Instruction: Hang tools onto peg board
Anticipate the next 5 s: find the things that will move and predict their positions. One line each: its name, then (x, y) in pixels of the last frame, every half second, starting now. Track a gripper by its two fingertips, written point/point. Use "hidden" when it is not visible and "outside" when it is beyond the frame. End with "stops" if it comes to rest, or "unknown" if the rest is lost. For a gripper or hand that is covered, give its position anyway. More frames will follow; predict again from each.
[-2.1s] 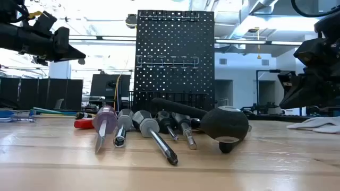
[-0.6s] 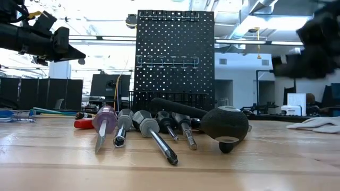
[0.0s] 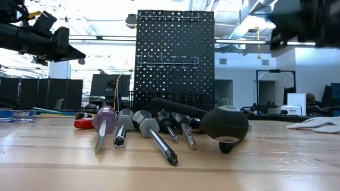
adjustable wrench with black grip: (219, 121) (219, 121) (219, 121) (219, 121) (219, 121) (219, 121) (219, 121) (219, 121) (219, 121) (219, 121) (229, 122)
black-handled pliers: (210, 127) (210, 127) (210, 127) (210, 127) (210, 127) (210, 127) (210, 127) (210, 127) (210, 127) (210, 127) (217, 128)
robot's left gripper: (84, 58)/(84, 58) (84, 58)/(84, 58) (84, 58)/(84, 58) (84, 59)/(84, 59) (84, 59)/(84, 59) (84, 59)/(84, 59) (93, 49)/(93, 49) (115, 49)/(115, 49) (127, 62)/(127, 62) (125, 58)/(125, 58) (127, 57)/(127, 57)
robot's right gripper: (267, 9)/(265, 10) outside (206, 20)/(204, 27) (229, 91)/(215, 94) (267, 97)/(245, 101) (245, 110)/(220, 108) (271, 109)/(241, 111) (250, 103)/(244, 109) (220, 62)/(231, 102) (190, 76)/(215, 104) (196, 131)/(227, 144)

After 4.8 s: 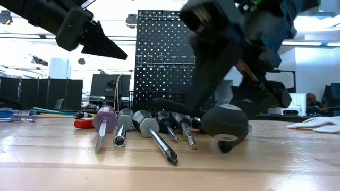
adjustable wrench with black grip: (219, 120) (243, 123) (264, 97) (297, 76) (258, 68) (182, 63) (178, 73) (174, 83) (173, 87) (172, 98) (171, 111)
black-handled pliers: (210, 127) (227, 129) (245, 128) (251, 130) (250, 133) stops
purple flathead screwdriver: (104, 126) (104, 126) (79, 127) (62, 127) stops
gray nut driver: (123, 127) (121, 126) (102, 126) (90, 126) stops
gray Phillips screwdriver: (152, 133) (152, 133) (131, 133) (117, 133) stops
small black screwdriver: (166, 124) (161, 124) (144, 123) (134, 123) stops
black bit driver with chrome shaft: (184, 127) (180, 125) (172, 127) (168, 129) stops
robot's left gripper: (126, 57)/(126, 57) (126, 58)/(126, 58) (126, 58)/(126, 58) (126, 59)/(126, 59) (125, 60)/(125, 60) (121, 60)/(121, 60) (116, 67)/(116, 67) stops
robot's right gripper: (191, 112)/(222, 134) (229, 150)/(245, 150) (283, 94)/(283, 97) outside (220, 70)/(217, 72) (174, 65)/(174, 64) (172, 74)/(172, 73) (171, 87)/(171, 86) (170, 94)/(170, 93) stops

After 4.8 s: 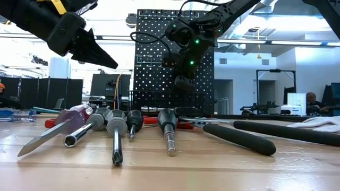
robot's left gripper: (117, 66)/(117, 66) (116, 66)/(116, 66) (116, 67)/(116, 67) (116, 67)/(116, 67) (116, 69)/(116, 69) (116, 69)/(116, 69) (116, 69)/(116, 69) (115, 72)/(115, 72) (111, 77)/(111, 77) (108, 79)/(108, 79) (68, 72)/(68, 72)
robot's right gripper: (171, 96)/(171, 91) (174, 93)/(173, 87) (181, 93)/(178, 88) (180, 90)/(177, 86) (178, 89)/(175, 84) (182, 91)/(179, 87) (189, 88)/(189, 86) (176, 104)/(177, 104) (173, 102)/(173, 102) (153, 99)/(153, 99) (148, 103)/(148, 103)

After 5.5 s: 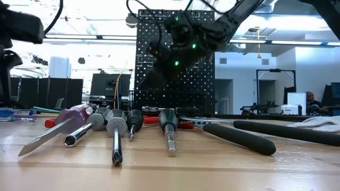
blue clear-handled screwdriver: (24, 115) (24, 115) (25, 115) (58, 95) (87, 73) (89, 74) (92, 87) (95, 108) (96, 117) (96, 117) (109, 95)
purple flathead screwdriver: (62, 127) (62, 127) (62, 127) (62, 127) (62, 127) (62, 127) (58, 128) (51, 129) stops
robot's left gripper: (6, 100)/outside (16, 102)/(15, 107) (13, 120)/(9, 124) (69, 92)/(68, 92) (83, 80)/(83, 78) (84, 80)/(84, 78) (85, 80)/(85, 78) (86, 79)/(86, 79) (75, 104)/(75, 107) (76, 121)/(76, 125) (84, 95)/(84, 96)
robot's right gripper: (139, 85)/(140, 84) (153, 55)/(151, 55) (191, 79)/(183, 79) (156, 48)/(153, 50) (133, 50)/(129, 34) (121, 62)/(119, 55) (125, 76)/(123, 71) (130, 91)/(126, 79) (162, 78)/(158, 72) (182, 74)/(178, 71) (146, 89)/(144, 77)

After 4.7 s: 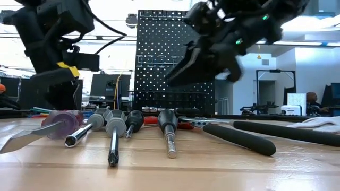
blue clear-handled screwdriver: (96, 117) (119, 81) (125, 73) (128, 74) (169, 37) hidden (192, 2) (192, 4) (192, 8) (192, 11) (192, 12)
robot's left gripper: (76, 120)/(75, 122) (92, 80)/(92, 80) (96, 73)/(97, 72) (97, 73)/(97, 71) (105, 61)/(108, 65) (127, 53)/(133, 52) (126, 56)/(132, 55) stops
robot's right gripper: (166, 84)/(163, 79) (142, 84)/(142, 70) (153, 87)/(152, 81) (157, 91)/(157, 91) (188, 72)/(188, 72) (193, 6)/(193, 6) (185, 18)/(185, 18) (187, 24)/(187, 24) (184, 35)/(184, 36) (184, 38)/(190, 41) (207, 41)/(211, 43)

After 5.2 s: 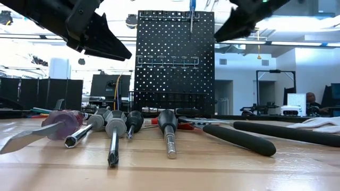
black-handled pliers: (250, 133) (250, 133) (250, 133) (264, 133) (280, 130) (283, 129) (283, 129) (283, 129) (283, 129) (279, 128) (272, 123)
red-handled screwdriver: (173, 125) (173, 125) (173, 125) (173, 125) (173, 125) (173, 125) (169, 125) (165, 124) stops
robot's left gripper: (126, 58)/(131, 57) (147, 59)/(141, 58) (196, 124)/(195, 124) (251, 142)/(251, 142) (273, 111)/(273, 111) (226, 98)/(226, 98) (165, 114)/(165, 114) (158, 111)/(158, 111) (158, 111)/(158, 111) (151, 99)/(151, 99) (124, 76)/(124, 76)
robot's right gripper: (215, 37)/(216, 41) (286, 54)/(268, 71) (280, 131)/(282, 132) (281, 137)/(281, 138) (294, 95)/(292, 96) (295, 116)/(290, 117) (273, 114)/(290, 119) (277, 121)/(296, 115) (289, 143)/(297, 133) (292, 134)/(294, 130) (256, 92)/(256, 91)

